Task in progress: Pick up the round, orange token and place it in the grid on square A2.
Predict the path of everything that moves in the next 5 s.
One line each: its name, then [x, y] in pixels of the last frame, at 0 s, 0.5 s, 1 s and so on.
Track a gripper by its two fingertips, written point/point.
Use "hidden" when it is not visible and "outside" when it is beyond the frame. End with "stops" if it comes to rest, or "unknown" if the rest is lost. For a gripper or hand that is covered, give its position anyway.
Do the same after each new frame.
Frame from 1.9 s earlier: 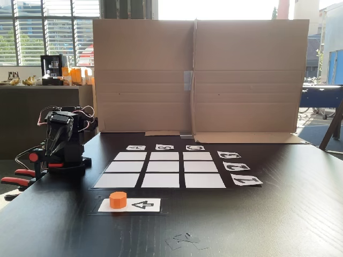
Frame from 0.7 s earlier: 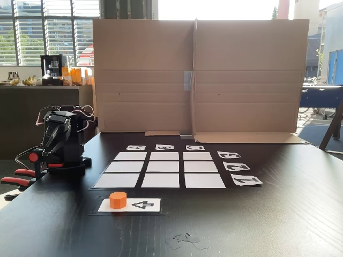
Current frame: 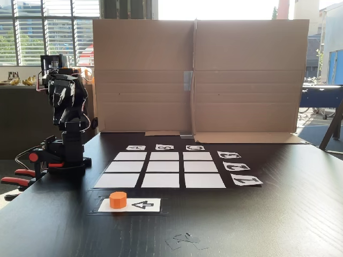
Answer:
round orange token: [118, 200] [118, 200] [118, 200] [118, 200] [118, 200] [118, 200] [118, 200] [118, 200] [118, 200] [119, 199] [108, 186]
black robot gripper: [56, 125]/[55, 123] [71, 133]/[69, 133] [85, 142]/[84, 142] [108, 148]/[105, 153] [118, 164]/[115, 167] [115, 179]/[113, 182] [109, 195]/[104, 201] [113, 198]/[110, 205] [116, 200]/[116, 209] [119, 200]/[120, 207] [108, 188]/[107, 194]

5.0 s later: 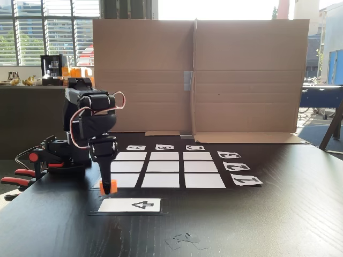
round orange token: [108, 186] [112, 150] [117, 114] [128, 106] [134, 114] [129, 130] [124, 146] [124, 159] [124, 163] stops
black robot gripper: [108, 188]/[107, 194] [110, 155]/[115, 154] [112, 122]/[123, 113] [123, 114]/[136, 104] [129, 121]/[143, 113] [125, 135]/[138, 130] [120, 151]/[132, 147] [120, 165]/[131, 160] [121, 169]/[131, 164] [121, 170]/[137, 159] [139, 155]/[160, 136]

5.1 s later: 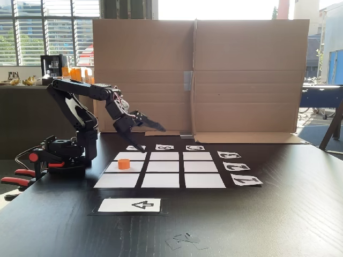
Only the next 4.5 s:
black robot gripper: [144, 152]/[165, 131] [149, 94]/[160, 54] [101, 104]/[110, 74] [53, 115]/[59, 95] [37, 132]/[40, 121] [43, 154]/[42, 152] [34, 153]/[33, 151] [21, 154]/[20, 152] stops

